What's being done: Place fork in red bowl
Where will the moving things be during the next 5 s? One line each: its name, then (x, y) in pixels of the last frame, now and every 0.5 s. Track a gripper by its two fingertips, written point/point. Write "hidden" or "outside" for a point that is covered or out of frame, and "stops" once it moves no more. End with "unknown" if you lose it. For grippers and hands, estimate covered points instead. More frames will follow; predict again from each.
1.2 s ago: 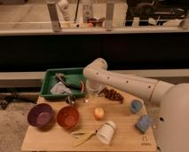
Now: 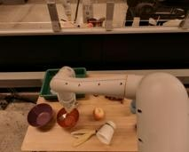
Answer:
metal fork: (70, 111) (73, 111) (75, 111) (72, 114) stops
robot's right gripper: (69, 110)/(68, 109) (74, 113)/(65, 106) (78, 115)/(64, 102) stops

